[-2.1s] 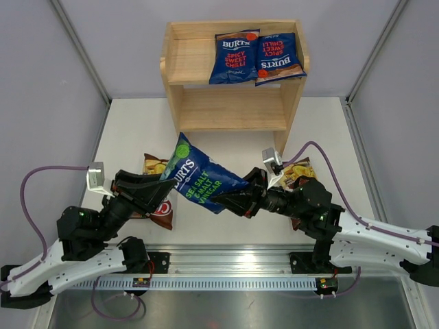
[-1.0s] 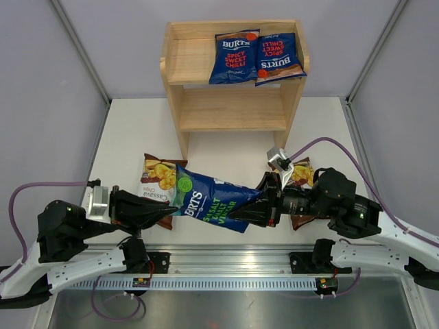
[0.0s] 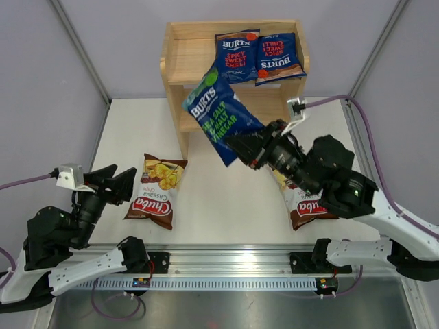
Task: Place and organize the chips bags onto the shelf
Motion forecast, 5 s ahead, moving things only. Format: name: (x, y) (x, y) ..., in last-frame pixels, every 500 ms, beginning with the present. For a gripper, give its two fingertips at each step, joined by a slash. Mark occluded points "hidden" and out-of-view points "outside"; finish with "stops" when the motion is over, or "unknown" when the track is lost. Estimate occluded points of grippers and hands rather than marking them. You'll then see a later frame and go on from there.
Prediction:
blue sea salt and vinegar chips bag: (219, 115) (205, 59) (202, 39) (196, 51) (191, 55) (193, 58) (193, 60) stops
robot's left gripper: (116, 165)/(135, 168) (119, 162)/(149, 164) stops
robot's right gripper: (226, 136)/(228, 135) (200, 70)/(203, 72) (194, 50)/(196, 52) (187, 59)/(189, 62) (182, 60)/(184, 64) (178, 57)/(186, 70) (175, 51)/(189, 76) (175, 53)/(188, 78) (175, 68)/(190, 91) (171, 75)/(187, 96) (182, 101)/(200, 114)

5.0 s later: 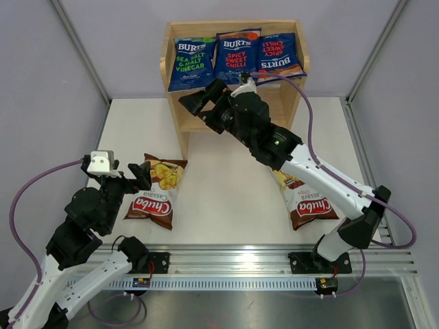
brown Chuba cassava chips bag: (157, 191) (157, 191) (157, 191) (157, 191) (157, 191) (157, 191) (155, 191) (140, 190) (138, 179) (152, 180) (149, 175)
robot's left gripper: (119, 161)/(149, 161) (121, 160)/(151, 160) (131, 164)/(159, 161) (140, 189)/(162, 178) (124, 165)/(144, 152) (138, 178)/(153, 166) (143, 188)/(155, 177) (138, 178)/(138, 177) (130, 172)/(131, 171) (140, 173)/(140, 173) (138, 169)/(138, 168)
robot's right gripper: (182, 99)/(200, 113) (273, 150)/(294, 145) (269, 172)/(296, 168) (256, 196)/(275, 189) (243, 212)/(257, 202) (244, 229)/(249, 215) (245, 231)/(247, 216) (238, 228)/(241, 215) (220, 217)/(228, 212) (176, 213)/(187, 206) (157, 194)/(171, 189)

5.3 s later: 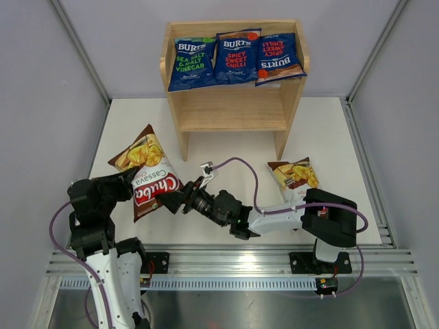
brown Chuba cassava chips bag: (147, 173) (156, 176) (161, 176) (159, 175) (153, 170) (151, 165) (158, 163) (174, 167) (197, 170) (214, 132) (210, 110)
robot's left gripper: (138, 169)/(138, 168) (144, 176)/(142, 164) (148, 176)/(147, 169) (146, 171)/(146, 171) (136, 165)/(136, 165) (137, 164)/(137, 164) (140, 160)/(140, 159) (143, 164)/(142, 152) (128, 174)/(139, 160) (134, 177)/(153, 171) (137, 180)/(159, 178)
robot's right gripper: (157, 194)/(168, 189) (165, 205)/(173, 194) (168, 206)/(174, 196) (171, 205)/(177, 196) (170, 198)/(176, 190) (172, 193)/(176, 186) (174, 181)/(177, 180) (182, 189)/(182, 188) (209, 190)/(209, 190) (224, 146)/(224, 146) (216, 123)/(217, 124)

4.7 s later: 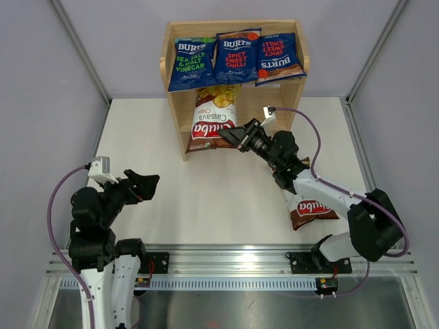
brown Chuba cassava chips bag: (214, 115) (206, 106) (202, 102) stops
brown Chuba cassava chips bag: (303, 193) (303, 193) (303, 193) (303, 193) (303, 193) (303, 193) (303, 193) (303, 193) (302, 194) (305, 193) (308, 181)
robot's left gripper: (136, 178)/(157, 175) (138, 180)/(159, 179) (138, 180)/(160, 180) (138, 180)/(160, 180) (139, 180)/(160, 180) (144, 181)/(165, 180) (149, 182)/(168, 182) (160, 186)/(177, 191) (161, 186)/(178, 191) (161, 187)/(179, 192) (195, 194)/(208, 203)
robot's right gripper: (220, 131)/(221, 132) (212, 119)/(213, 120) (205, 113)/(208, 116) (209, 113)/(220, 123) (220, 119)/(234, 130) (257, 160)/(278, 164) (311, 155)/(328, 171) (304, 157)/(316, 171) (301, 170)/(308, 179) (307, 174)/(308, 175) (326, 161)/(326, 163)

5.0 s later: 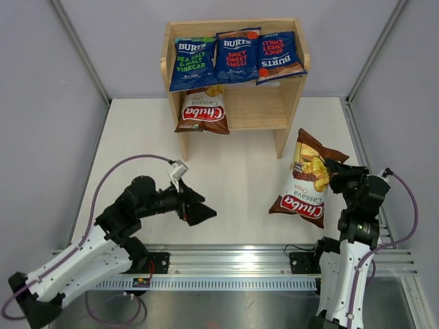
brown Chuba cassava chips bag: (308, 180) (299, 180) (300, 178) (300, 174) (297, 173) (295, 180) (272, 181) (257, 155) (259, 134) (259, 121) (264, 112)
robot's left gripper: (205, 199)/(216, 211) (254, 195)/(266, 213) (274, 196)/(283, 217) (275, 192)/(286, 212) (267, 187)/(280, 206) (270, 199)/(273, 203) (255, 200)/(257, 202) (247, 173)/(249, 174) (251, 148)/(253, 148) (252, 134)/(254, 133) (255, 122)/(257, 121)
robot's right gripper: (327, 160)/(327, 162) (319, 162)/(318, 164) (318, 159)/(317, 161) (318, 155)/(317, 157) (317, 155)/(316, 156) (322, 154)/(315, 164) (334, 149)/(334, 168) (340, 151)/(352, 168) (339, 153)/(353, 168) (339, 157)/(353, 168) (333, 163)/(347, 171)

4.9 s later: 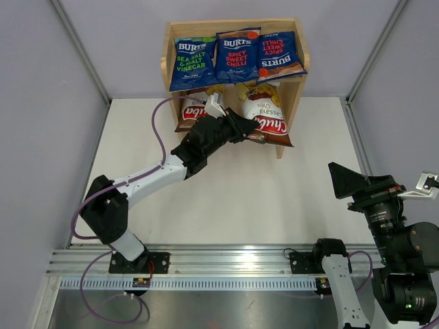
blue sea salt and vinegar chips bag: (193, 64) (193, 64) (193, 64) (193, 64) (193, 64) (194, 64) (205, 66) (206, 67) (208, 70) stops
brown Chuba cassava chips bag: (203, 102) (203, 102) (203, 102) (202, 102) (201, 103) (200, 103) (209, 105) (211, 106) (211, 110) (213, 114) (213, 115)
brown Chuba cassava chips bag: (264, 113) (264, 108) (265, 105) (266, 103) (265, 102) (263, 103) (270, 109) (273, 106) (275, 106) stops
wooden shelf: (235, 84) (235, 84) (235, 84) (235, 84) (235, 84) (235, 84) (245, 84) (246, 84) (246, 86) stops
blue spicy sweet chilli chips bag: (237, 56) (237, 56) (237, 56) (237, 56) (237, 56) (237, 56) (248, 56) (249, 57) (250, 59) stops
blue spicy sweet chilli chips bag: (279, 57) (279, 57) (279, 57) (279, 57) (279, 57) (280, 57) (290, 55) (291, 55) (292, 56) stops
robot's left gripper: (255, 123)/(257, 122) (255, 118)/(257, 116) (255, 113)/(257, 112) (252, 111)/(262, 108) (245, 116)/(260, 112) (238, 119)/(257, 115) (245, 120)/(265, 120) (246, 120)/(269, 123) (248, 120)/(272, 124) (250, 121)/(274, 126) (253, 106)/(276, 104)
robot's right gripper: (333, 162)/(347, 170) (332, 166)/(345, 172) (329, 167)/(341, 172) (328, 168)/(340, 173) (328, 168)/(339, 173) (326, 169)/(337, 173) (324, 170)/(335, 174) (324, 170)/(334, 174) (322, 171)/(332, 174) stops

